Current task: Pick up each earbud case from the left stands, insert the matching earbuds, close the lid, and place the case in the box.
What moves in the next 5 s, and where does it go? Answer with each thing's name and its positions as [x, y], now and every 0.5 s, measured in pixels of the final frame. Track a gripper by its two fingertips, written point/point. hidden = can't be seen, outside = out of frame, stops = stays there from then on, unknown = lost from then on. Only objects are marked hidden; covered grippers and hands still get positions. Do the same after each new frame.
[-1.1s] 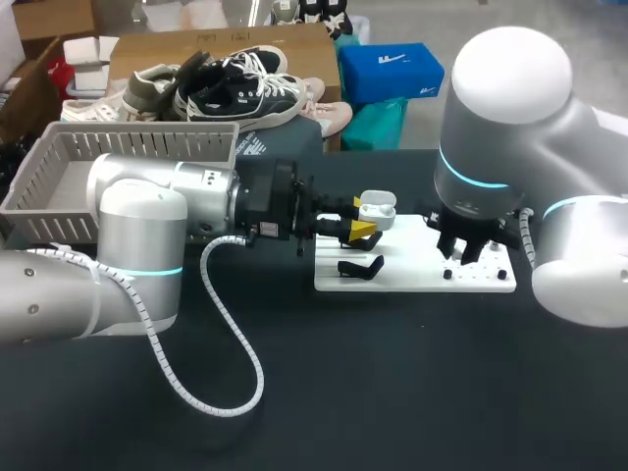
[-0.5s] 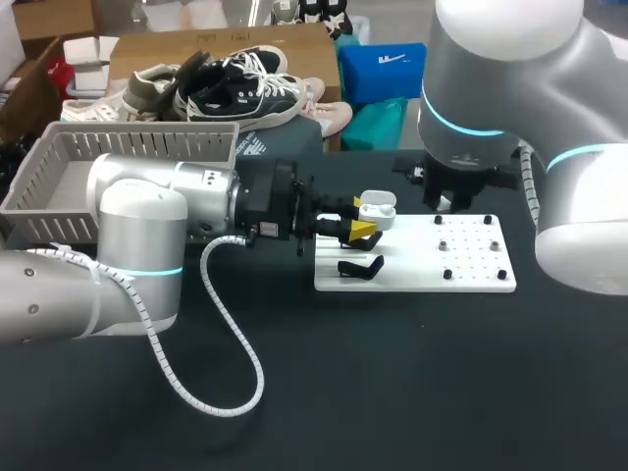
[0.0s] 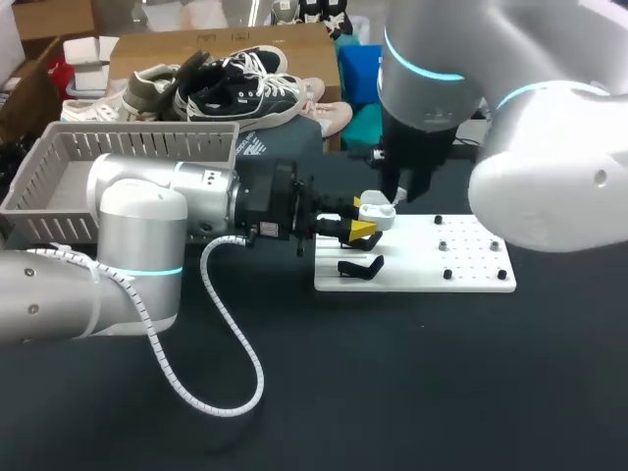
white earbud: [399, 196] [378, 195] [372, 198] [374, 199] [374, 200] [373, 202] [373, 205] stops
robot's right gripper: [396, 197]/[407, 197] [374, 196]/[384, 195] [367, 199]/[378, 198] [369, 200]/[380, 199] [369, 200]/[379, 199] [366, 200]/[377, 199] [367, 203]/[377, 202] [367, 205]/[377, 204] [362, 208]/[385, 206] [363, 179]/[423, 183] [388, 174]/[448, 187]

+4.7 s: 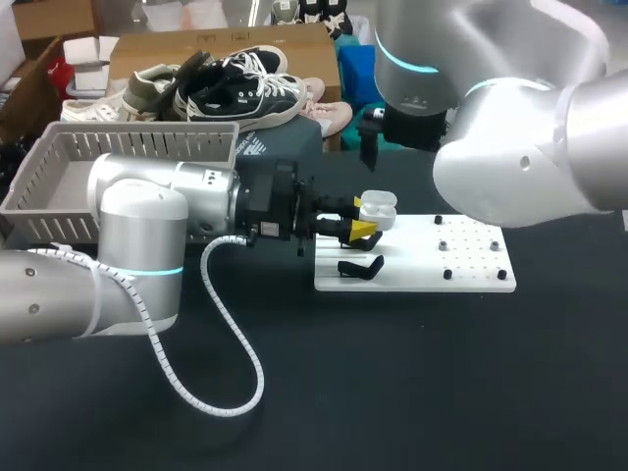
white earbud case: [378, 211] [378, 211] [377, 213] [377, 215] [375, 207] [373, 197] [344, 182] [291, 157] [248, 158] [216, 179] [198, 205]
robot's left gripper: [375, 213]/[374, 226] [375, 213]/[374, 226] [375, 213]/[374, 226] [375, 213]/[374, 226] [375, 213]/[374, 226] [373, 198]/[374, 210] [333, 183]/[338, 193] [283, 155]/[292, 163] [213, 153]/[226, 158] [173, 168]/[188, 171] [160, 148]/[195, 155]
robot's right gripper: [379, 167]/[440, 178] [389, 180]/[448, 193] [389, 191]/[449, 200] [387, 196]/[449, 205] [400, 171]/[463, 183] [452, 190]/[515, 192] [460, 191]/[521, 195] stops

